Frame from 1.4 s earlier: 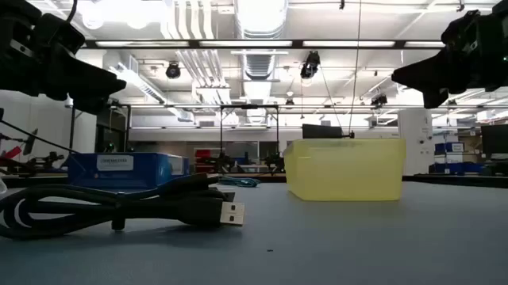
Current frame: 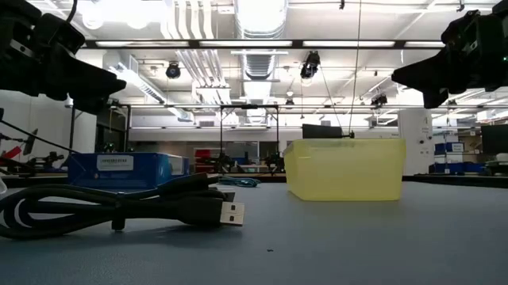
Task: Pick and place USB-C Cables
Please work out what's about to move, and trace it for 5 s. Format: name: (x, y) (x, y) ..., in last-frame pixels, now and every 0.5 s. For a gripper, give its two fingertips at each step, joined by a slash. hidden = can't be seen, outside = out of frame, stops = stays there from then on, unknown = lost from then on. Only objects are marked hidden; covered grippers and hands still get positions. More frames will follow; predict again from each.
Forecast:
robot's left gripper: (118, 89)/(112, 84) (118, 89)/(112, 84) (118, 89)/(112, 84) (118, 89)/(112, 84) (121, 27)/(114, 17) outside (124, 3)/outside (127, 11)/(124, 2) (125, 10)/(122, 1) (125, 17)/(124, 9) (125, 18)/(124, 11)
robot's right gripper: (393, 92)/(392, 94) (393, 92)/(392, 94) (393, 92)/(392, 94) (393, 92)/(392, 94) (393, 91)/(392, 95) (391, 75)/(390, 79) (393, 39)/(391, 45) (397, 72)/(397, 77) (470, 93)/(473, 98) outside outside

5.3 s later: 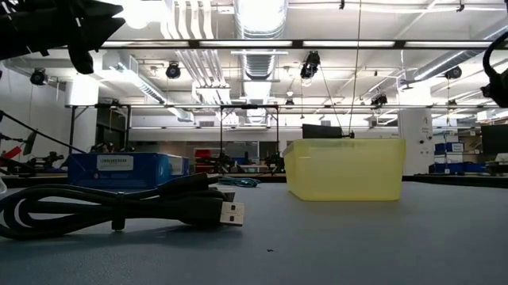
black coiled USB cable: hidden hidden hidden (506, 191) hidden hidden (454, 49) (391, 34) (341, 58) (322, 82) (317, 99)
robot's left gripper: (125, 18)/(124, 11) (125, 19)/(125, 11) (126, 19)/(125, 11) (127, 21)/(126, 13) (127, 21)/(126, 14) (129, 24)/(129, 17) (130, 24)/(129, 17) stops
robot's right gripper: outside outside outside outside outside outside (473, 36)/(477, 36) (378, 43)/(381, 43) (322, 70)/(324, 71) (316, 94)/(318, 95) (310, 112)/(312, 112)

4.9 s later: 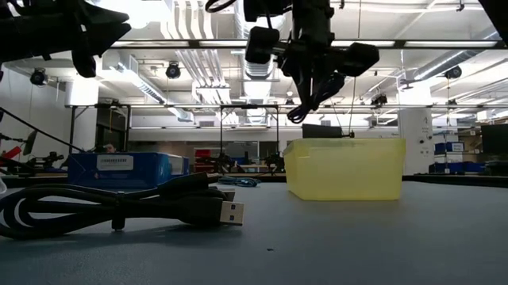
black coiled USB cable: (317, 97) (319, 105) (322, 112) (325, 120) (335, 134) (338, 147) (344, 169) (346, 181) (347, 187) stops
robot's right gripper: (310, 110)/(312, 110) (308, 119)/(310, 119) (314, 129)/(315, 129) (316, 130)/(317, 131) (328, 144)/(329, 144) (326, 154)/(327, 154) (329, 173)/(329, 173) (330, 184)/(331, 184) (324, 184)/(329, 184) (314, 167)/(325, 169) (314, 114)/(318, 114)

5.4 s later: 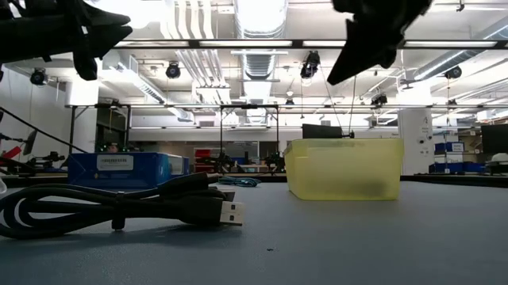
white coiled USB cable: (2, 186) (2, 186) (2, 186) (2, 186) (2, 186) (2, 186) (2, 186) (2, 186) (2, 186) (3, 188) (30, 165)
robot's left gripper: (133, 30)/(132, 23) (149, 46)/(148, 37) (175, 38)/(176, 28) (209, 35)/(210, 25) (207, 82)/(212, 73) (16, 142)/(30, 140) outside outside outside outside outside/(0, 169)
robot's right gripper: (329, 82)/(329, 82) (334, 76)/(334, 76) (350, 57)/(350, 57) (369, 46)/(369, 46) (377, 45)/(377, 45) (378, 50)/(378, 50) stops

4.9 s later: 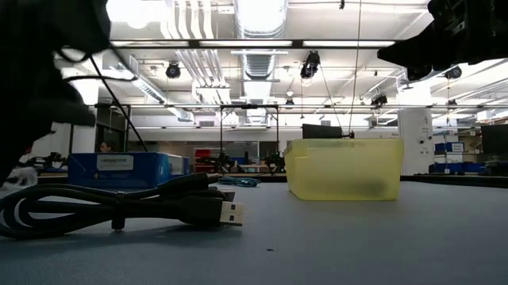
white coiled USB cable: (8, 182) (121, 94) (217, 6) (234, 2) (244, 2) (259, 10) (268, 18) (270, 27) (271, 35) (271, 40) (270, 42)
robot's left gripper: outside (141, 96)/(142, 94) outside outside outside outside outside (275, 1)/outside (274, 18)/(275, 16) (274, 20)/(275, 19) (274, 22)/(274, 21)
robot's right gripper: (378, 54)/(378, 54) (378, 54)/(378, 54) (381, 51)/(381, 51) (386, 42)/(386, 42) (369, 29)/(369, 29) (336, 20)/(336, 20) (305, 6)/(305, 6) outside/(291, 7) outside/(285, 22) outside/(259, 15) (258, 5)/(258, 6)

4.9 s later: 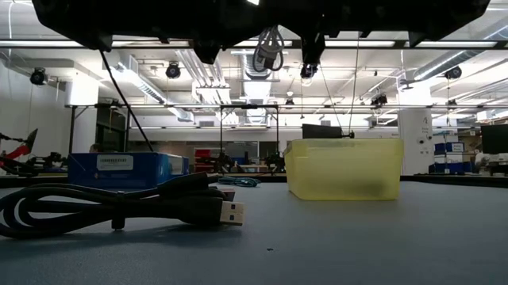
white coiled USB cable: (270, 42) (269, 42) (276, 44) (299, 60) (322, 77) (344, 93) (337, 119) (330, 144) (327, 160) (327, 169) (327, 176)
robot's left gripper: (274, 23)/(274, 21) (273, 26)/(276, 18) (262, 45)/(265, 34) (234, 48)/(235, 43) (227, 26)/(229, 22) (227, 27)/(229, 22) (227, 28)/(229, 24) (227, 29)/(229, 25) (225, 35)/(227, 31) stops
robot's right gripper: (258, 6)/(258, 7) (258, 6)/(258, 7) (260, 9)/(260, 10) (272, 31)/(272, 32) (293, 48)/(293, 48) (318, 94)/(319, 94) (315, 126)/(315, 126) (308, 144)/(309, 144) (307, 154)/(308, 154) (307, 163)/(312, 165) (303, 159)/(316, 163)

